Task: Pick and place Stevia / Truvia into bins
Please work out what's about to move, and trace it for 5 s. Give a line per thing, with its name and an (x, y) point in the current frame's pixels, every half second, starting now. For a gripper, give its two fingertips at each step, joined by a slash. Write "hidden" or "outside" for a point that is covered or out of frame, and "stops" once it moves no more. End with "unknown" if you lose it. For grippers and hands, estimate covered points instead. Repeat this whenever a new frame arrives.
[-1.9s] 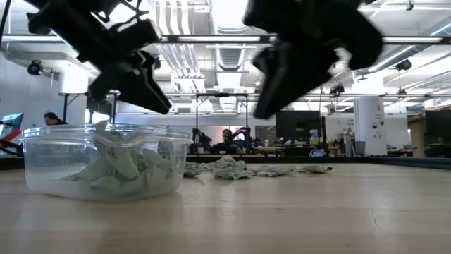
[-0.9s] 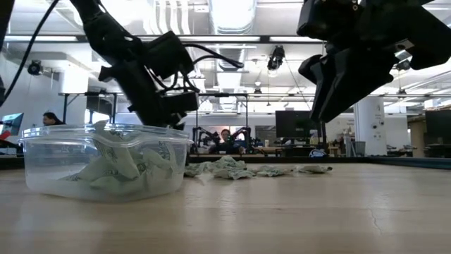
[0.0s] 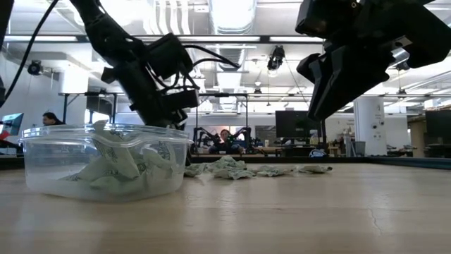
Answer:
green sweetener packet: (189, 168) (187, 168) (188, 167) (187, 159) (178, 133) (157, 123) (132, 118) (127, 109) (128, 136) (128, 143) (128, 143)
robot's left gripper: (189, 160)/(187, 163) (184, 165)/(183, 168) (183, 167)/(183, 167) (183, 157)/(183, 157) (166, 133)/(166, 133) (122, 94)/(122, 94) (98, 117)/(98, 117) (106, 116)/(106, 116) (116, 118)/(103, 114) (156, 88)/(148, 86) (163, 73)/(161, 73)
robot's right gripper: (318, 119)/(312, 119) (316, 117)/(310, 117) (315, 117)/(310, 117) (315, 117)/(310, 117) (315, 121)/(311, 121) (317, 125)/(313, 125) (318, 127)/(314, 127) (321, 130)/(316, 130) (321, 131)/(317, 130) (311, 134)/(309, 131) (315, 154)/(311, 148)

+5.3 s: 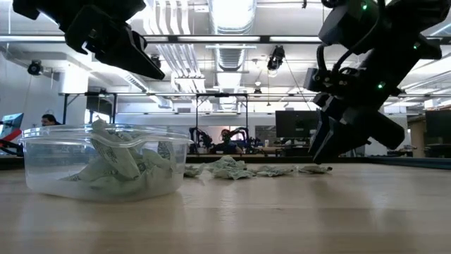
green sweetener packet: (315, 169) (315, 169) (315, 169) (315, 169) (302, 153) (251, 73) (189, 86) (144, 127) (146, 138) (149, 136) (149, 136)
robot's left gripper: (162, 76)/(160, 76) (162, 76)/(160, 75) (162, 76)/(159, 76) (162, 76)/(159, 76) (162, 77)/(159, 77) (162, 77)/(159, 76) (162, 77)/(159, 76) (159, 81)/(156, 81) (159, 80)/(156, 81) (159, 81)/(156, 81) (156, 87)/(153, 88)
robot's right gripper: (315, 162)/(311, 156) (313, 167)/(310, 161) (310, 178)/(307, 172) (310, 175)/(309, 174) (295, 149)/(295, 149) (245, 62)/(245, 62) (196, 57)/(196, 57) (137, 109)/(137, 109) (135, 119)/(133, 117) (156, 76)/(146, 77) (265, 132)/(257, 126)

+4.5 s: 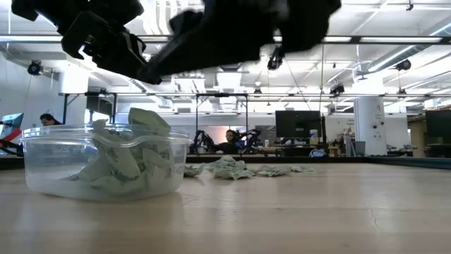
green sweetener packet: hidden hidden hidden hidden hidden hidden hidden hidden hidden (169, 132) (124, 144)
robot's left gripper: (159, 81)/(156, 81) (156, 87)/(153, 88) (156, 93)/(153, 94) (179, 133)/(176, 134) (185, 159)/(184, 162) (183, 162)/(181, 164) (181, 167)/(180, 169) (181, 169)/(181, 170) (184, 158)/(184, 158) (183, 116)/(183, 116) (127, 106)/(126, 106)
robot's right gripper: (156, 76)/(146, 77) (265, 132)/(257, 126) (280, 166)/(276, 160) (313, 131)/(309, 130) (345, 80)/(339, 83) (347, 67)/(341, 70) stops

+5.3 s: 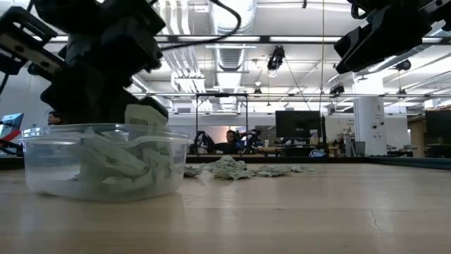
green sweetener packet: (300, 169) (300, 169) (300, 169) (300, 169) (300, 169) (303, 170) (306, 170) (311, 170) (312, 170) (315, 170) (319, 170)
robot's left gripper: (99, 150)/(97, 149) (114, 136)/(110, 134) (136, 118)/(110, 104) (177, 66)/(170, 61) (176, 68)/(170, 63) (175, 69)/(169, 65) stops
robot's right gripper: (345, 69)/(339, 72) (345, 71)/(340, 74) (336, 83)/(331, 84) (307, 125)/(305, 124) (291, 158)/(288, 153) (296, 168)/(294, 163) (302, 175)/(300, 173) (307, 174)/(301, 175) (315, 181)/(310, 180) (318, 183)/(314, 182) (318, 174)/(316, 174)

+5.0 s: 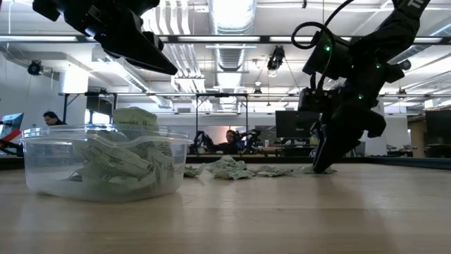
green sweetener packet: (319, 170) (313, 163) (268, 87) (221, 100) (175, 113) (128, 126) stops
robot's left gripper: (174, 72)/(167, 67) (174, 72)/(167, 68) (173, 74)/(167, 70) (155, 98)/(152, 101) (142, 107)/(138, 112) (137, 111)/(134, 117) (157, 97)/(156, 100) (171, 83)/(170, 85) (186, 122)/(181, 125) (192, 154)/(186, 157) (182, 163)/(176, 166)
robot's right gripper: (318, 174)/(316, 174) (311, 167)/(310, 167) (267, 93)/(264, 94) (242, 31)/(239, 33) (153, 68)/(152, 69) (128, 88)/(124, 92) (198, 87)/(189, 96) (312, 118)/(302, 119) (349, 100)/(342, 103) (350, 80)/(344, 84) (347, 77)/(342, 80)

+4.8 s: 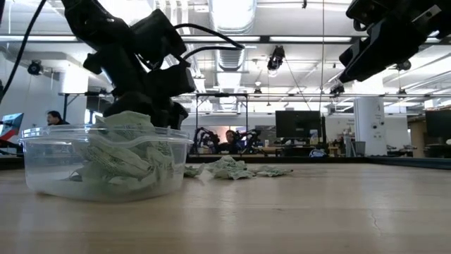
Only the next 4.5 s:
green sweetener packet: hidden hidden hidden hidden hidden hidden hidden hidden (171, 135) (157, 120)
robot's left gripper: (185, 160)/(178, 163) (178, 167)/(171, 170) (175, 169)/(173, 169) (184, 149)/(184, 149) (193, 157)/(190, 159) (194, 159)/(192, 163) (192, 172)/(190, 177) (187, 171)/(186, 174) (191, 156)/(191, 156) (187, 131)/(187, 131)

